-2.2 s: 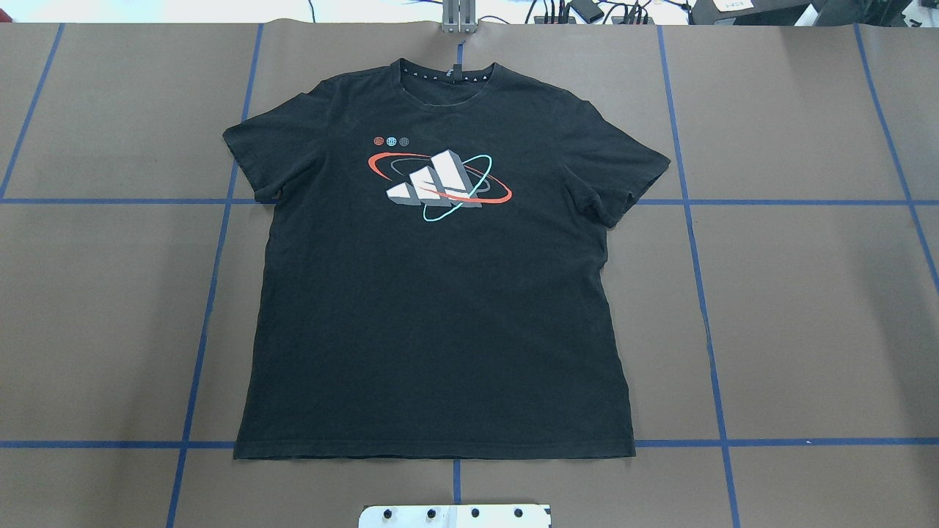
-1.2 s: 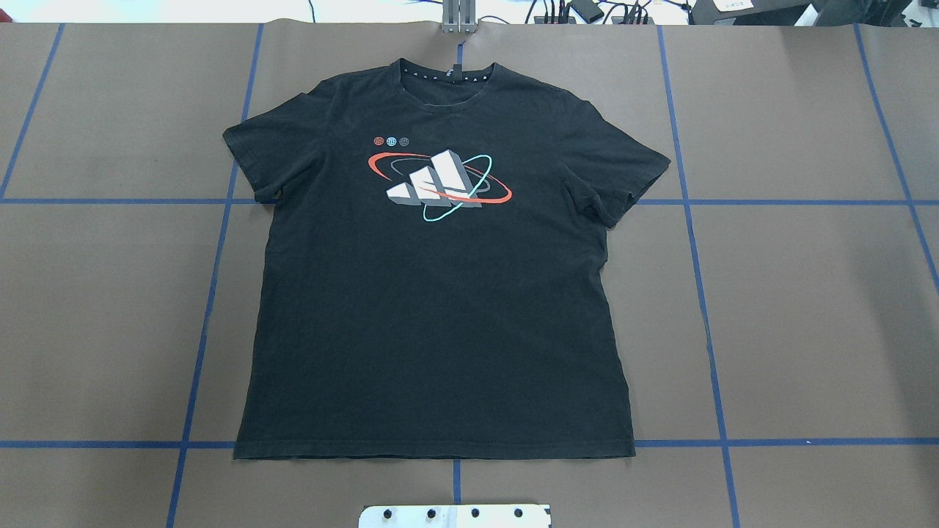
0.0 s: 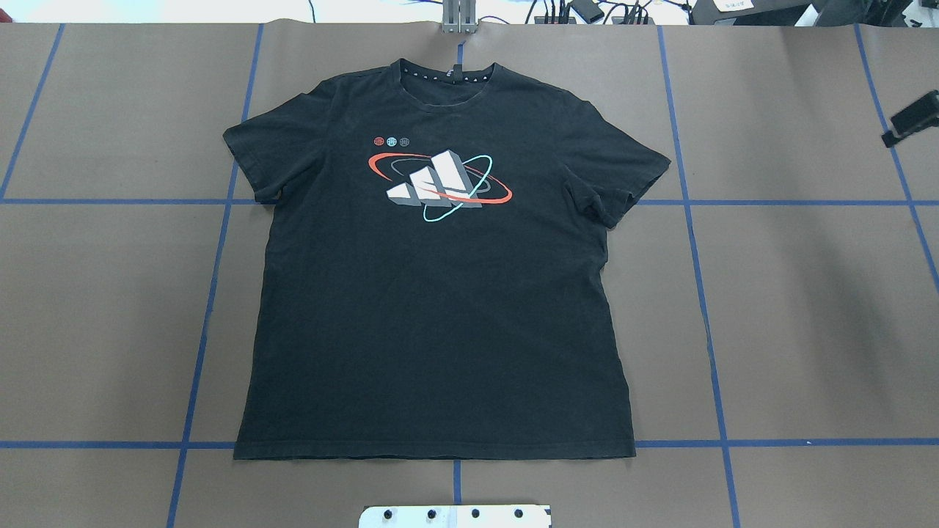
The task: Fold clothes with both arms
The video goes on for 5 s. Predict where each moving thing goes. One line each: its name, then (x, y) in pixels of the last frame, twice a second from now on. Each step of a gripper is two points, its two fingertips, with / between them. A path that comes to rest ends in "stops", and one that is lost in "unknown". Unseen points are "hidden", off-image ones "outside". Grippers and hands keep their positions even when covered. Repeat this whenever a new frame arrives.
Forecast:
robot's right gripper: (883, 142)/(937, 131) (756, 122)/(806, 117) (666, 137)/(713, 139) (651, 156)/(690, 157) (650, 161)/(684, 161) (652, 163)/(678, 163) (654, 164)/(673, 164) (661, 160)/(661, 160) (643, 141)/(644, 141) (581, 118)/(582, 118) (531, 115)/(531, 115)

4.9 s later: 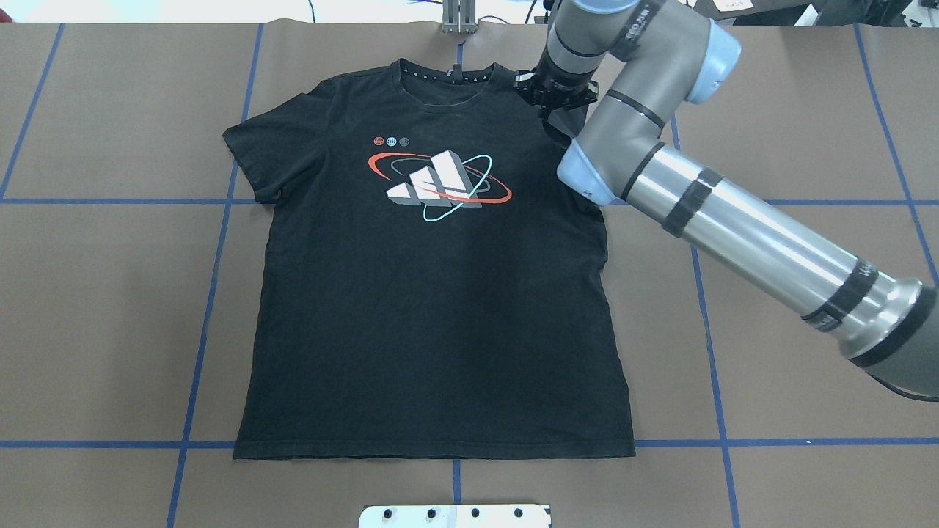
robot's left gripper: outside outside outside outside outside (18, 70)/(63, 88) (119, 81)/(164, 93) (190, 116)/(233, 122) (210, 125)/(248, 129) (221, 126)/(246, 128) (223, 127)/(245, 129)
robot's right gripper: (543, 114)/(544, 114) (508, 122)/(509, 122) (491, 141)/(492, 141) (482, 146)/(494, 147) (459, 128)/(508, 133) (505, 130)/(561, 132) (655, 161)/(714, 154) (774, 179)/(831, 165) (809, 183)/(865, 167) stops

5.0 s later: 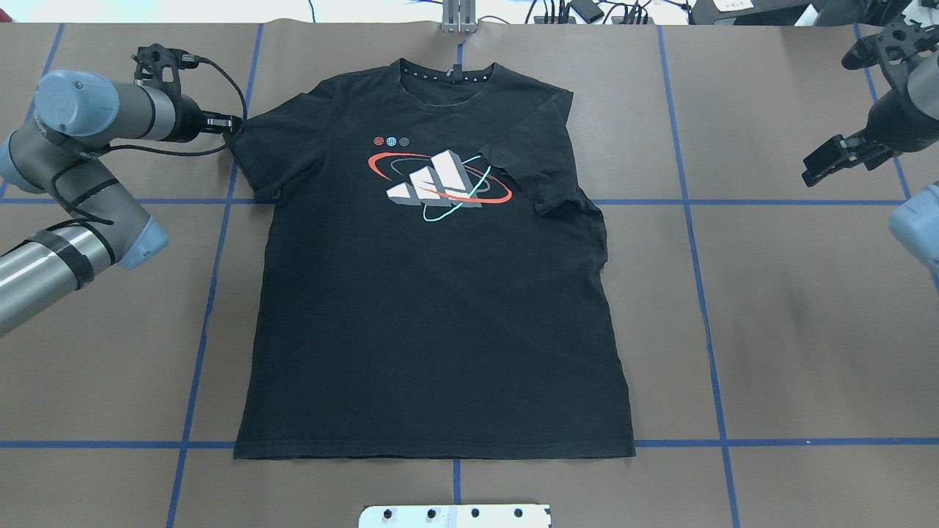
robot's left gripper: (223, 127)/(245, 129) (224, 129)/(241, 131) (225, 131)/(239, 133) (226, 132)/(237, 133) (234, 133)/(234, 133) (254, 119)/(254, 119) (318, 102)/(318, 102) (384, 130)/(385, 130) (405, 135)/(405, 135) (385, 138)/(420, 125) (350, 167)/(396, 156)
robot's right gripper: (808, 181)/(864, 166) (807, 180)/(863, 165) (807, 180)/(863, 165) (806, 180)/(863, 164) (806, 180)/(862, 164) (805, 179)/(862, 163) (805, 179)/(862, 163) (805, 179)/(862, 163) (805, 179)/(861, 164) (799, 182)/(856, 168) (738, 200)/(794, 199)

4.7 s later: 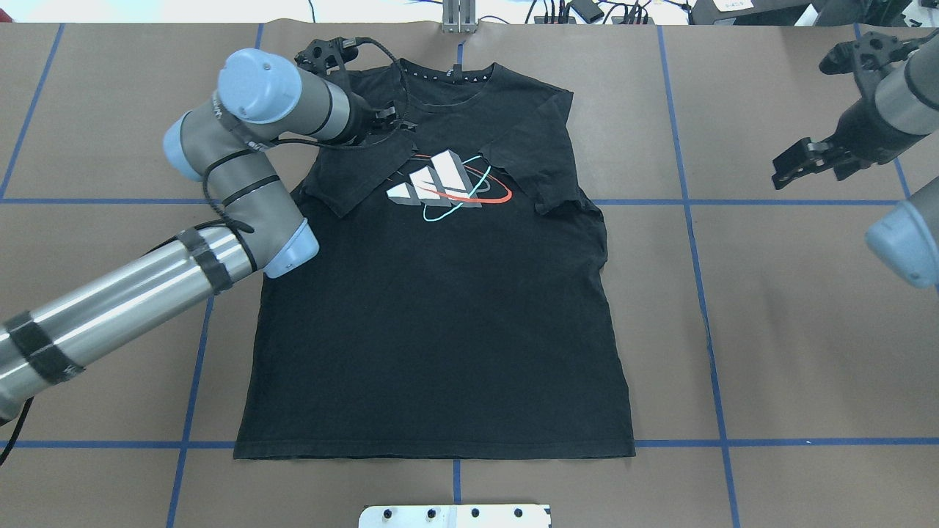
robot's left gripper: (369, 143)/(414, 131) (333, 200)/(381, 193) (285, 295)/(333, 294) (242, 368)/(292, 370) (226, 429)/(278, 431) (226, 445)/(272, 446) (240, 448)/(266, 449) (246, 449)/(259, 449) (241, 449)/(260, 449) (250, 448)/(251, 448) (254, 448)/(254, 448)
robot's right gripper: (777, 185)/(834, 176) (720, 227)/(775, 228) (679, 314)/(737, 317) (649, 399)/(711, 403) (647, 426)/(709, 430) stops

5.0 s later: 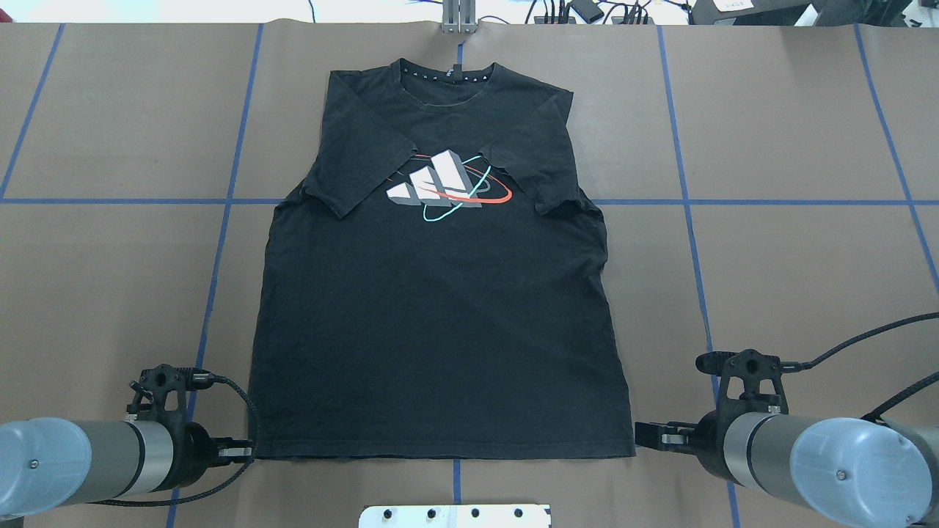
black printed T-shirt: (439, 273) (439, 273) (439, 273) (439, 273) (439, 273) (439, 273) (440, 274) (439, 311) (443, 354) (449, 364) (452, 338)
robot's left gripper: (254, 448)/(254, 448) (258, 447)/(258, 447) (260, 446)/(260, 446) (260, 446)/(261, 446) (260, 446)/(261, 446) (260, 446)/(261, 446) (256, 450)/(256, 450) (243, 489)/(243, 489) outside outside (229, 477)/(229, 477)
robot's right gripper: (644, 431)/(706, 435) (617, 438)/(676, 441) (599, 441)/(647, 445) (610, 441)/(648, 445) (615, 445)/(641, 447) (625, 447)/(631, 448) (626, 448)/(627, 448) (637, 472)/(637, 472) outside outside (697, 468)/(699, 468)

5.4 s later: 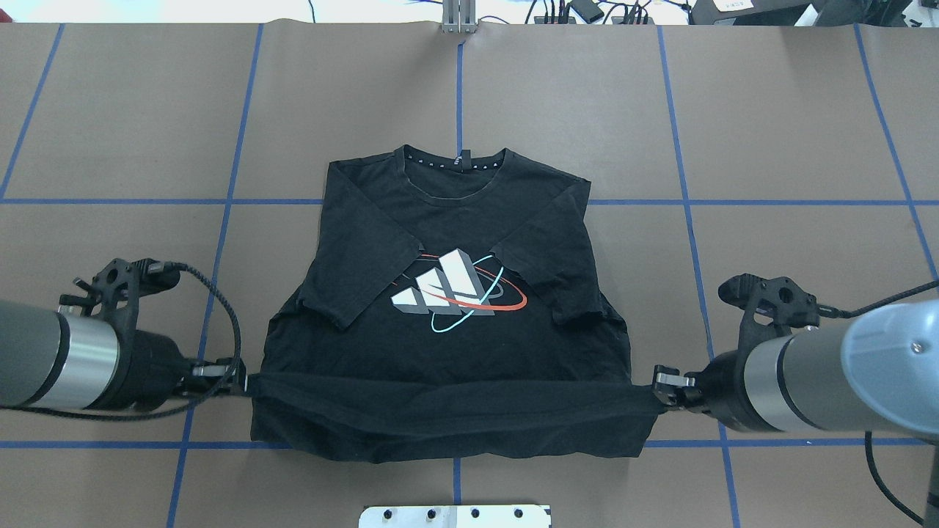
black printed T-shirt: (453, 312) (451, 299) (449, 287) (448, 277) (448, 268) (448, 259) (447, 255) stops
robot's left gripper: (256, 389)/(257, 389) (251, 300)/(252, 300) (268, 230)/(268, 230) (278, 194)/(278, 194) (288, 176)/(288, 176) (282, 168)/(283, 168) (293, 161)/(293, 161) (295, 156)/(296, 156) (287, 147)/(295, 148) (256, 156)/(301, 160) (234, 212)/(280, 217)
robot's right gripper: (668, 402)/(669, 402) (668, 351)/(669, 352) (644, 286)/(645, 286) (634, 238)/(635, 238) (626, 201)/(627, 201) (631, 185)/(632, 186) (619, 177)/(620, 177) (619, 175)/(620, 175) (625, 174)/(627, 174) (615, 166)/(653, 172) (630, 181)/(688, 187)

